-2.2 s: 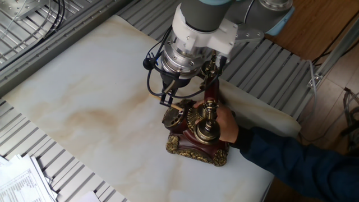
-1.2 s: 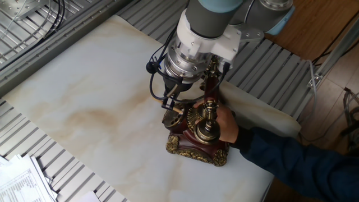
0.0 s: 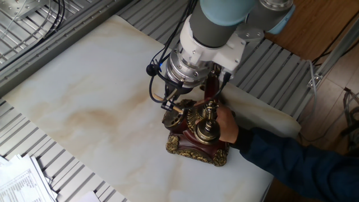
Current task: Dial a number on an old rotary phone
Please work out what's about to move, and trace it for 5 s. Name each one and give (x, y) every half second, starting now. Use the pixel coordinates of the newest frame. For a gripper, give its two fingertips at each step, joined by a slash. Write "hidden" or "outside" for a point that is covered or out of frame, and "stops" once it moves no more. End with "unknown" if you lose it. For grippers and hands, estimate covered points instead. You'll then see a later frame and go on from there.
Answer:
wooden stick: (169, 104) (169, 104) (169, 103) (169, 102) (169, 101) (167, 104) (162, 110) (158, 111) (154, 111) (155, 113) (156, 115)
gripper: (167, 102)/(167, 102) (168, 101)/(168, 102) (169, 100)/(169, 100) (170, 99)/(170, 100) (170, 100)/(170, 100) (167, 103)/(167, 103) (161, 107)/(161, 108) (156, 110)/(156, 111) (152, 109)/(152, 110) (149, 112)/(149, 112) (152, 115)/(152, 116)

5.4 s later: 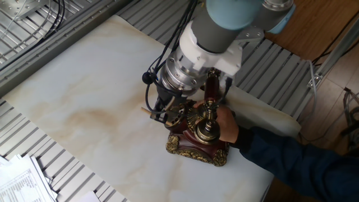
wooden stick: (156, 116) (158, 112) (160, 107) (163, 106) (166, 106) (167, 106) stops
gripper: (155, 115)/(155, 115) (156, 109)/(155, 109) (158, 104)/(158, 105) (162, 104)/(162, 104) (164, 104)/(164, 104) (165, 104)/(165, 104) stops

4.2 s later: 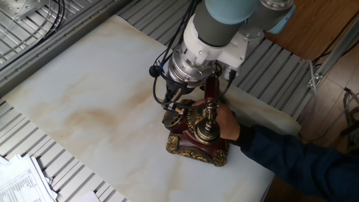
wooden stick: (169, 107) (169, 107) (169, 107) (169, 107) (169, 107) (169, 107) (169, 106) (168, 106) (166, 106) (165, 109) (162, 111)
gripper: (168, 103)/(168, 103) (167, 102)/(167, 102) (167, 103)/(167, 103) (166, 103)/(166, 104) (167, 104)/(166, 104) (168, 103)/(168, 103) (169, 103)/(169, 104) (168, 104)/(168, 104) (167, 104)/(167, 105) (165, 107)/(165, 108) (164, 110)/(163, 110)

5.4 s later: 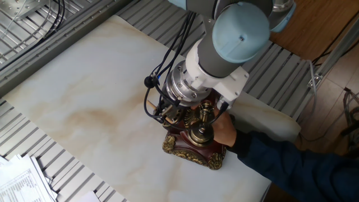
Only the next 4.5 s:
wooden stick: (160, 112) (159, 113) (156, 114) (154, 114) (153, 114) (150, 115) (147, 116) (146, 120) (146, 127) (146, 131)
gripper: (162, 111)/(162, 112) (161, 113)/(160, 114) (159, 115)/(158, 115) (157, 117)/(157, 117) (156, 118)/(156, 119) (153, 120)/(153, 120) (147, 119)/(147, 119) (140, 113)/(140, 114) (137, 108)/(136, 109) (141, 106)/(137, 109)

